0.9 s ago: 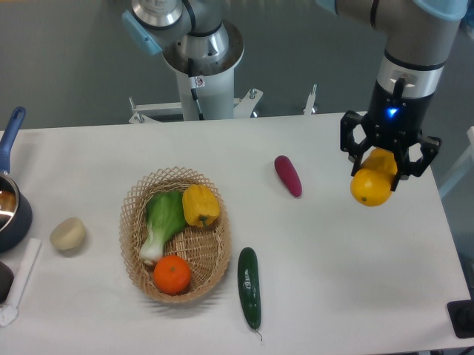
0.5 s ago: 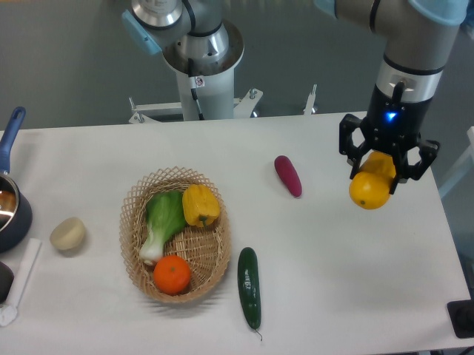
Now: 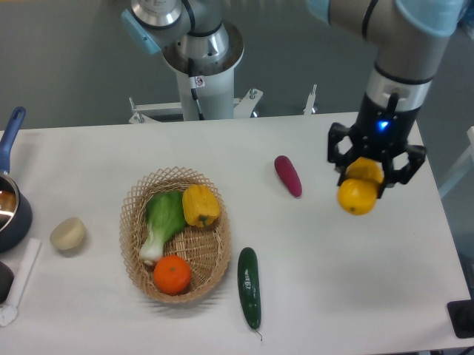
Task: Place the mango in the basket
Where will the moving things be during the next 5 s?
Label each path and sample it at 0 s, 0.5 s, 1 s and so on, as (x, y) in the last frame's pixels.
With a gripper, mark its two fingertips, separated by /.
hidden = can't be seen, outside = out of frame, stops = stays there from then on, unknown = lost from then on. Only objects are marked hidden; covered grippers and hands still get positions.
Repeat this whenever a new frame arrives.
yellow mango: (360, 186) (299, 207) (246, 236) (211, 249) (188, 252) (183, 253) (183, 253) (184, 253) (190, 252) (196, 252) (196, 252)
gripper: (359, 189)/(351, 186) (298, 209)/(289, 206) (240, 237)/(230, 234) (213, 250)/(202, 246) (186, 256)/(174, 251) (183, 256)/(172, 251) (185, 258)/(170, 252) (185, 257)/(168, 250) (204, 256)/(165, 243) (213, 253)/(171, 239) (267, 235)/(217, 225)

